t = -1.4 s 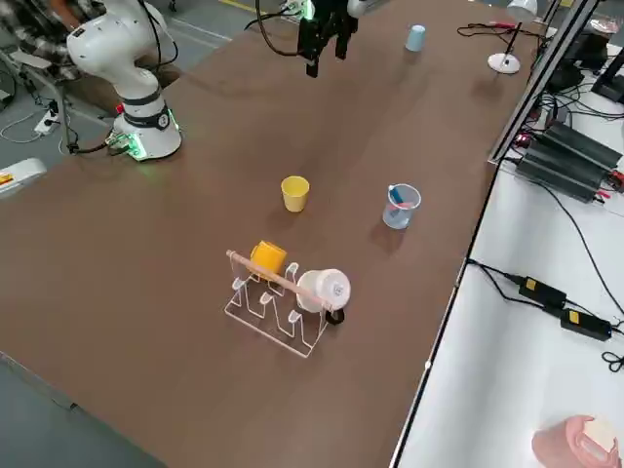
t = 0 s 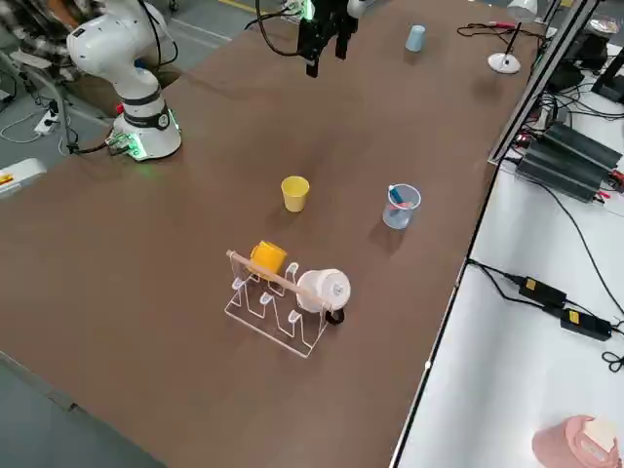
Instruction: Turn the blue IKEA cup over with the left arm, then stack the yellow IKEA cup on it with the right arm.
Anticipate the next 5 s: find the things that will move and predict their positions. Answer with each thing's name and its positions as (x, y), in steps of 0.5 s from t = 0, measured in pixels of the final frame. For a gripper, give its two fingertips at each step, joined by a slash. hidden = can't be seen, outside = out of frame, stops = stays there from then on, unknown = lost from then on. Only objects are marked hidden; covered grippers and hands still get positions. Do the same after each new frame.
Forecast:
light blue plastic cup: (415, 38) (415, 38) (415, 38) (415, 38) (415, 38) (415, 38) (415, 38) (417, 38) (419, 37) (421, 37) (427, 26)
robot's left gripper: outside outside outside/(444, 10) (420, 12)/(436, 22) (412, 25)/(428, 34) (413, 30)/(430, 38) (411, 33)/(428, 41) (408, 36)/(424, 45) (410, 38)/(422, 45) (414, 37)/(426, 43) (425, 20)/(439, 26)

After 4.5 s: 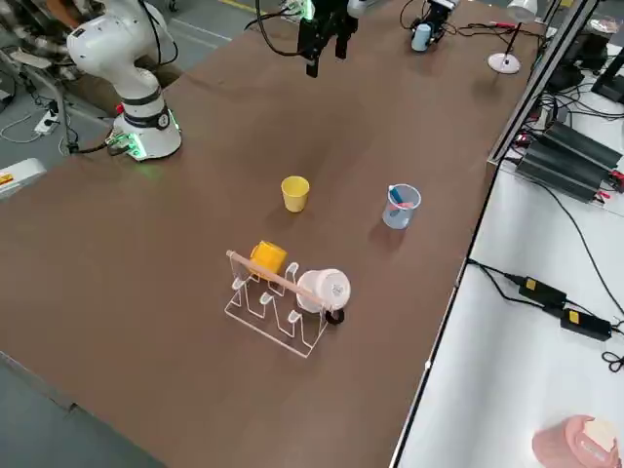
light blue plastic cup: (421, 37) (427, 26) (431, 17) (434, 16) (436, 15) (423, 33) (406, 52) (388, 66) (374, 72) (361, 78) (357, 82)
robot's left gripper: (414, 37)/(426, 43) (425, 20)/(439, 26) (424, 18)/(438, 23) (425, 21)/(442, 26) (427, 23)/(445, 25) (420, 35)/(437, 36) (405, 57)/(419, 59) (383, 75)/(393, 79) (373, 79)/(381, 84) (364, 80)/(371, 85) (360, 85)/(367, 90)

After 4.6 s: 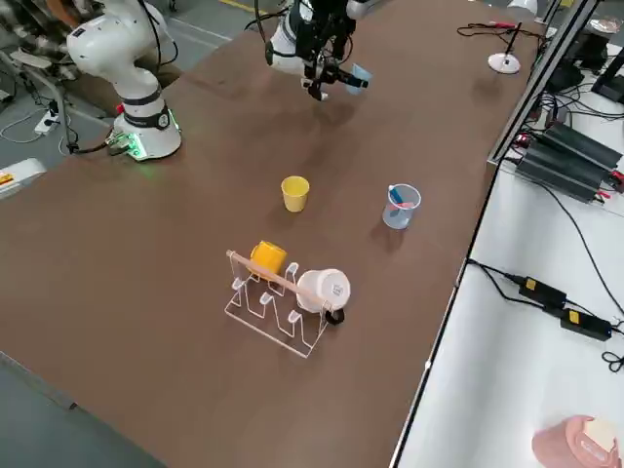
light blue plastic cup: (358, 79) (357, 83) (357, 86) (357, 89) (357, 92) stops
robot's left gripper: (361, 81)/(369, 85) (360, 85)/(367, 90) (359, 87)/(367, 92) (358, 87)/(366, 93) (357, 86)/(367, 93) (360, 79)/(370, 83) (362, 58)/(375, 58) outside outside outside outside
robot's right gripper: (311, 75)/(336, 58) (310, 75)/(336, 58) (310, 75)/(335, 58) (310, 75)/(335, 58) (309, 75)/(334, 58) (309, 75)/(334, 58) (308, 76)/(334, 59) (305, 81)/(331, 63) (308, 88)/(333, 69) (309, 115)/(332, 95) (303, 128)/(326, 109)

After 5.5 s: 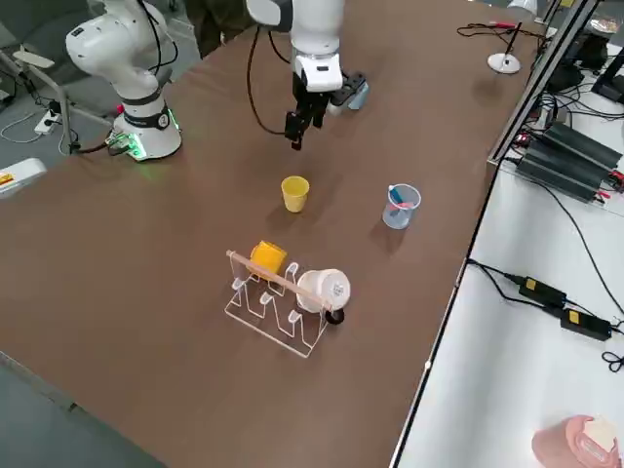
yellow plastic cup: (294, 193) (294, 193) (294, 193) (295, 193) (295, 193) (295, 194) (297, 195) (299, 197) (299, 198) (298, 199) (324, 173)
robot's right gripper: (297, 147)/(317, 127) (291, 172)/(306, 151) (283, 191)/(298, 170) (279, 200)/(297, 180) (283, 205)/(300, 186) (286, 210)/(302, 190) (286, 213)/(300, 195) (291, 210)/(294, 206) (292, 207)/(294, 205) (292, 202)/(293, 201) (309, 187)/(310, 186)

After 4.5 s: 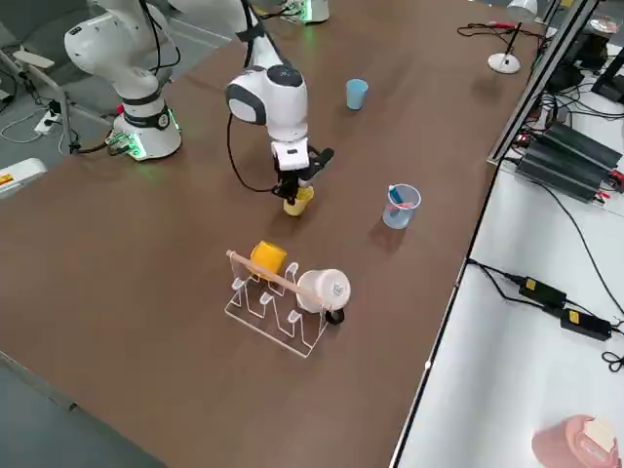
yellow plastic cup: (298, 199) (324, 173) (350, 147) (363, 122) (369, 99) (374, 75) (372, 74) (369, 72) stops
robot's right gripper: (292, 202)/(293, 201) (309, 187)/(310, 186) (339, 158)/(340, 157) (368, 114)/(369, 113) (373, 88)/(373, 87) (371, 78)/(371, 77) (372, 70)/(373, 69) (367, 68)/(368, 67) (363, 73)/(363, 73) stops

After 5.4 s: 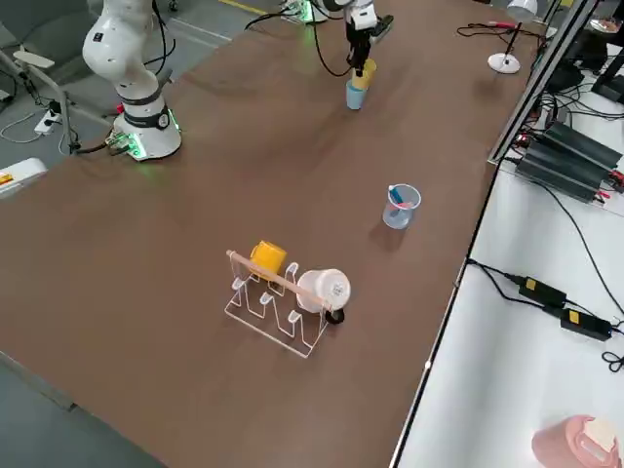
yellow plastic cup: (364, 75) (362, 80) (361, 85) (360, 90) stops
robot's right gripper: (360, 76)/(361, 75) (360, 79)/(361, 78) (359, 85)/(360, 84) (355, 87)/(365, 77) (361, 89)/(374, 76) (373, 105)/(382, 91) (370, 132)/(377, 117) (355, 145)/(365, 128) (341, 112)/(360, 93) (318, 83)/(348, 64) (299, 78)/(331, 60)

